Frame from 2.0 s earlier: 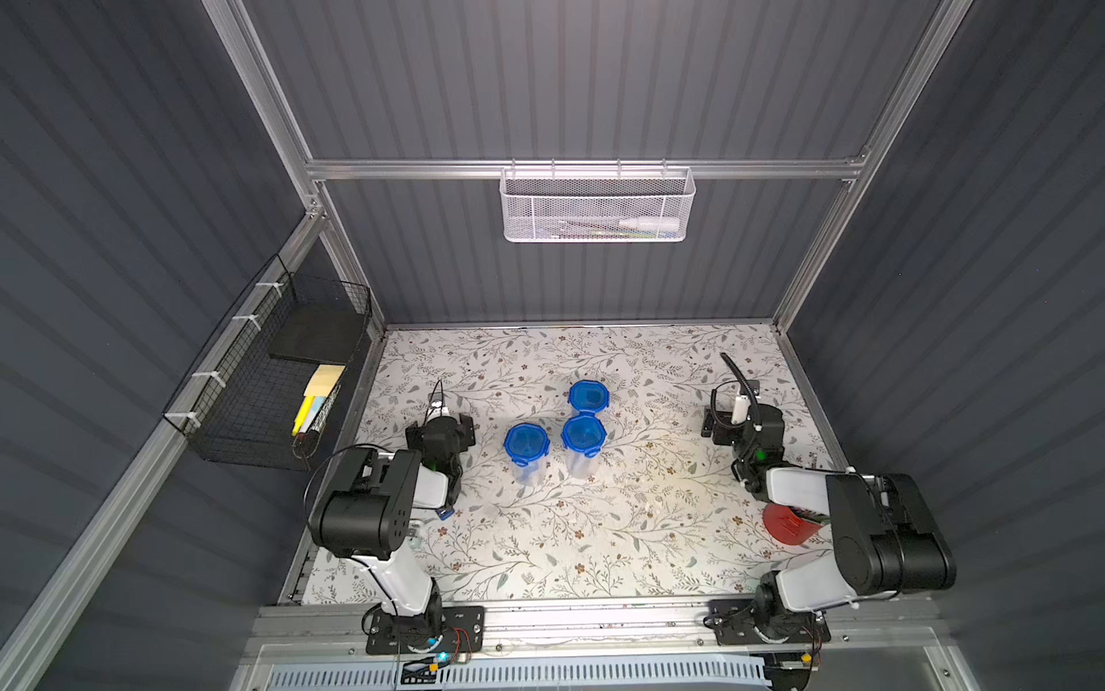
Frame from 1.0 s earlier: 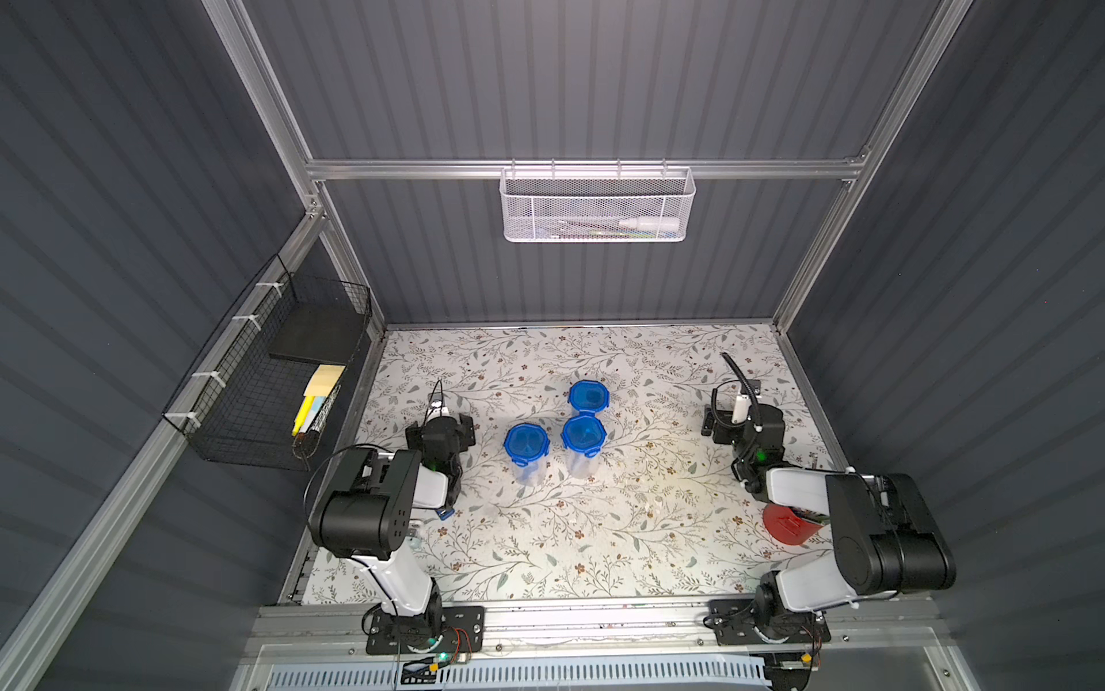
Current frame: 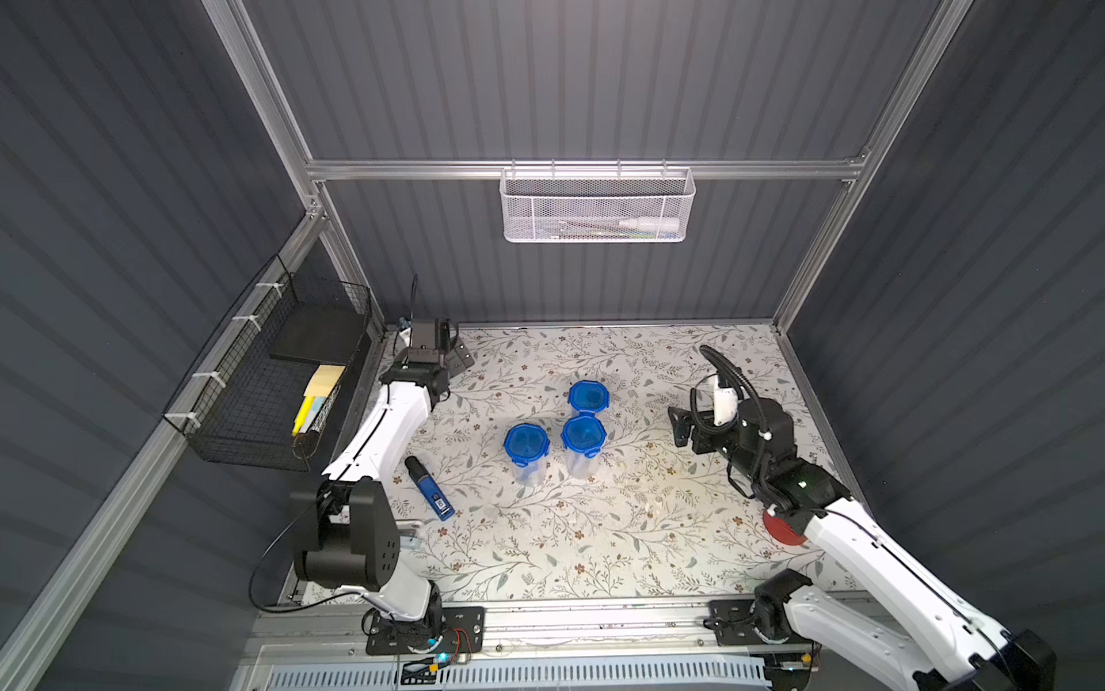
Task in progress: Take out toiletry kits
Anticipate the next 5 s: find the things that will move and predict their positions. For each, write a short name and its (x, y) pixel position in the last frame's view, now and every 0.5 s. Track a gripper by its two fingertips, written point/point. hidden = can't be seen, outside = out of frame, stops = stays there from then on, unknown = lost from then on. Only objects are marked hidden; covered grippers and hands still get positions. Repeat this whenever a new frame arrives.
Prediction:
left gripper: (439, 339)/(471, 359) (495, 352)/(515, 378) (511, 357)/(524, 385) (499, 356)/(511, 384) (491, 354)/(503, 382) stops
right gripper: (677, 444)/(670, 409) (634, 432)/(627, 398) (604, 424)/(596, 393) (583, 418)/(572, 392) (574, 417)/(562, 393) (572, 418)/(559, 394) (570, 418)/(558, 394) (568, 415)/(556, 392) (571, 412)/(559, 386) stops

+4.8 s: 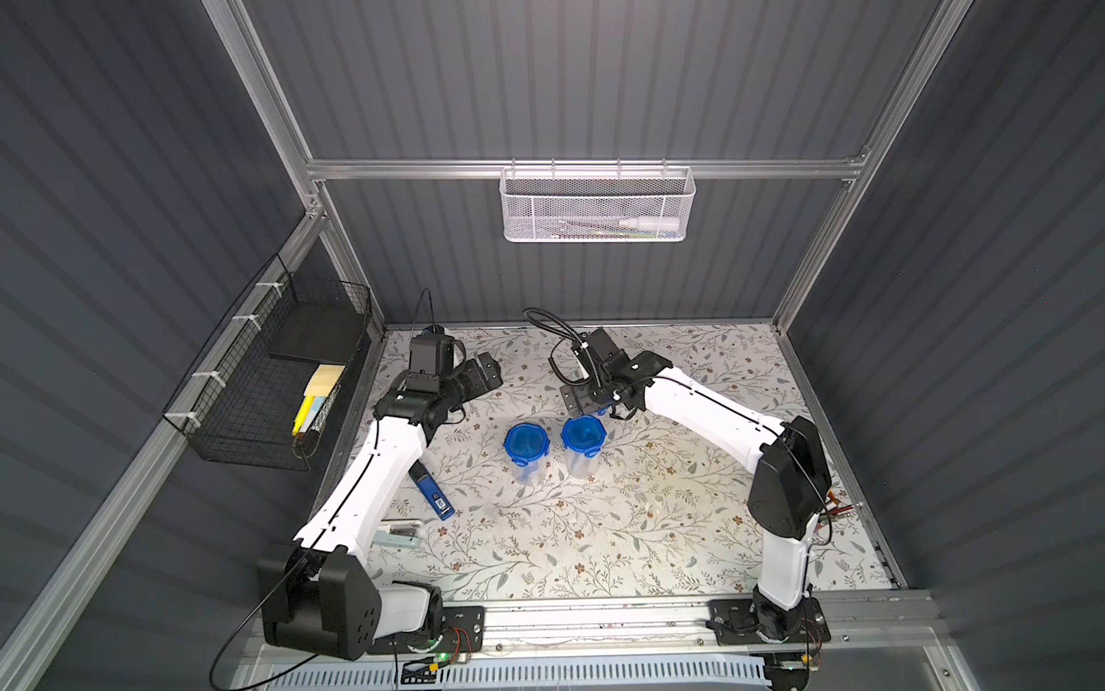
clear container with blue lid: (592, 408) (594, 406) hidden hidden hidden hidden hidden hidden (625, 404) (632, 403) (634, 401)
left gripper: (490, 354)/(502, 382) (490, 354)/(502, 382) (491, 354)/(503, 382) (492, 354)/(504, 383) (493, 355)/(504, 384) (494, 356)/(504, 385) (494, 356)/(504, 385) (496, 355)/(507, 384) (506, 356)/(518, 384) (554, 349)/(561, 380) (556, 347)/(563, 378)
right gripper: (572, 415)/(561, 387) (573, 409)/(565, 378) (570, 413)/(564, 382) (565, 419)/(560, 389) (565, 420)/(559, 391) (565, 420)/(558, 392) (565, 420)/(558, 392) (574, 416)/(567, 388) (610, 406)/(606, 375) (618, 404)/(618, 373) (618, 401)/(622, 370)

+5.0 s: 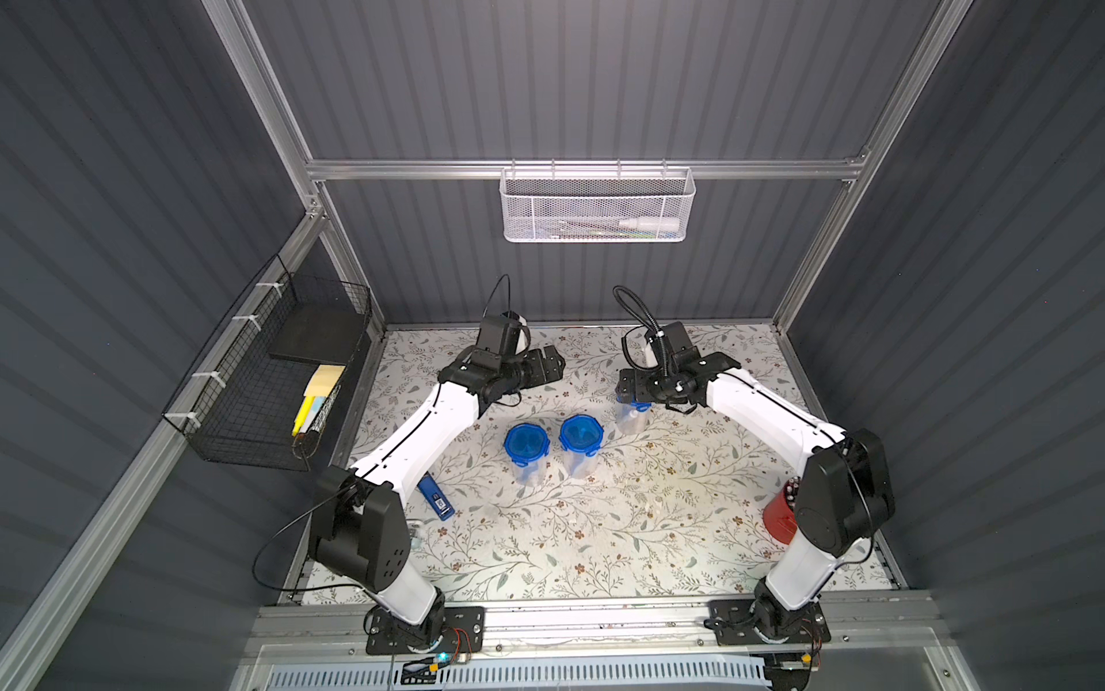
left gripper: (556, 347)/(563, 378) (590, 358)/(591, 390) (624, 370)/(620, 403) (647, 383)/(640, 417) (644, 385)/(637, 417) (642, 383)/(635, 414) (642, 381)/(634, 412) (642, 379)/(634, 410) (645, 374)/(637, 405) (649, 369)/(640, 400) (650, 367)/(642, 397)
right gripper: (618, 401)/(622, 370) (649, 396)/(649, 378) (672, 388)/(670, 381) (663, 375)/(661, 368) (659, 375)/(658, 368) (661, 380)/(659, 373) (659, 379)/(658, 372) (658, 378)/(656, 372) (657, 385)/(655, 377) (655, 394)/(653, 383) (653, 401)/(652, 388)

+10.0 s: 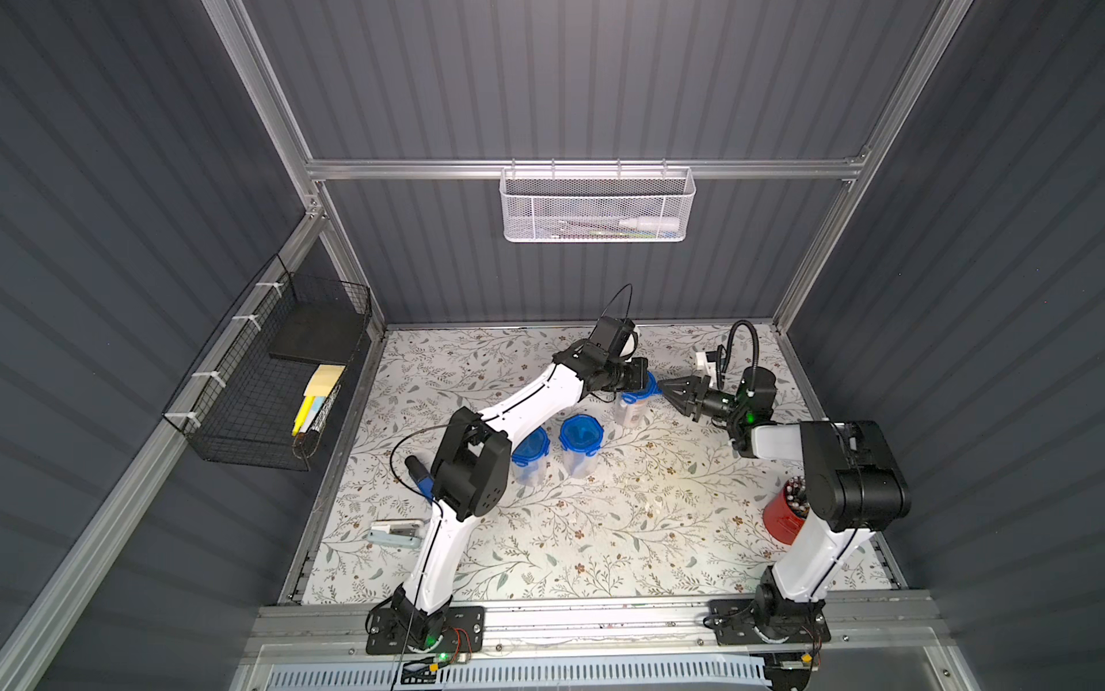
left gripper: (647, 359)/(642, 389) (651, 361)/(646, 390) (646, 349)/(641, 378) (622, 343)/(620, 372) (613, 340)/(611, 370) (614, 340)/(612, 370) (631, 345)/(628, 374) (651, 351)/(646, 380) stops
right gripper: (661, 390)/(658, 380) (670, 370)/(668, 363) (653, 418)/(651, 409) (654, 408)/(655, 385) (656, 391)/(657, 362) (656, 370)/(656, 345) (661, 371)/(661, 355) (668, 380)/(666, 374) (660, 381)/(659, 371) stops

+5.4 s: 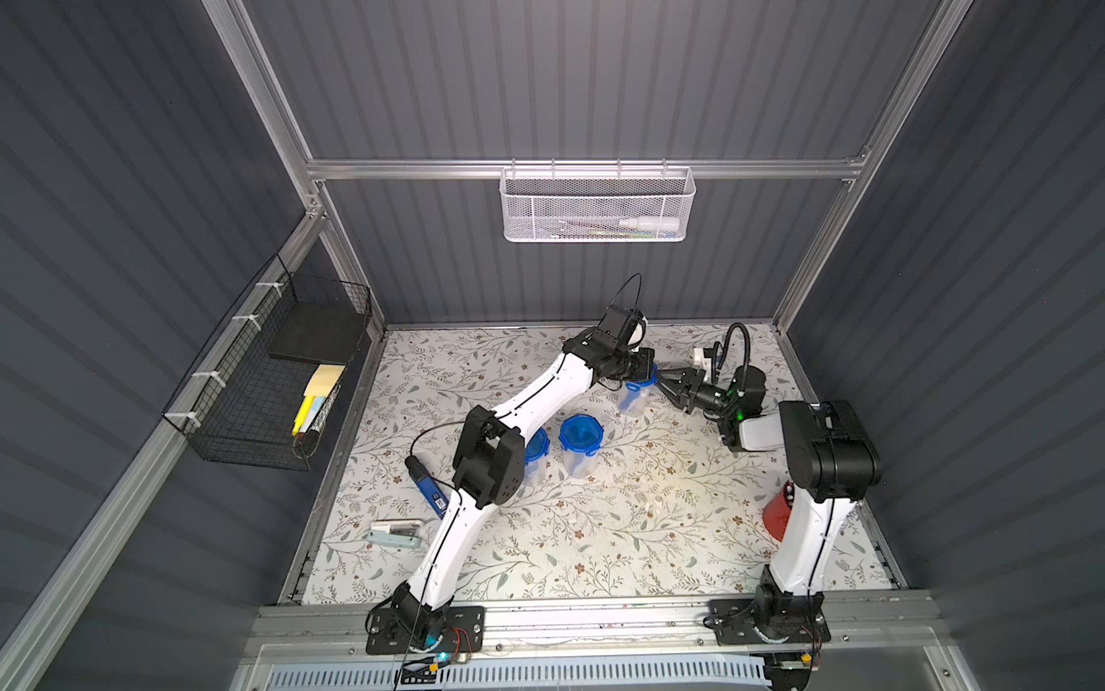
left gripper: (654, 351)/(649, 380) (654, 351)/(649, 380) (653, 351)/(649, 380) (653, 351)/(649, 380) (653, 352)/(650, 381) (653, 352)/(651, 382) (651, 352)/(649, 382) (651, 349)/(647, 378) (647, 344)/(642, 373) (629, 342)/(627, 371) (612, 341)/(612, 369)
right gripper: (658, 385)/(658, 370) (657, 386)/(657, 370) (656, 386)/(657, 371) (654, 387)/(656, 371) (655, 386)/(657, 371) (656, 385)/(658, 371) (663, 378)/(663, 366) (668, 368)/(666, 363) (656, 403)/(654, 396) (658, 394)/(658, 378) (660, 385)/(662, 361)

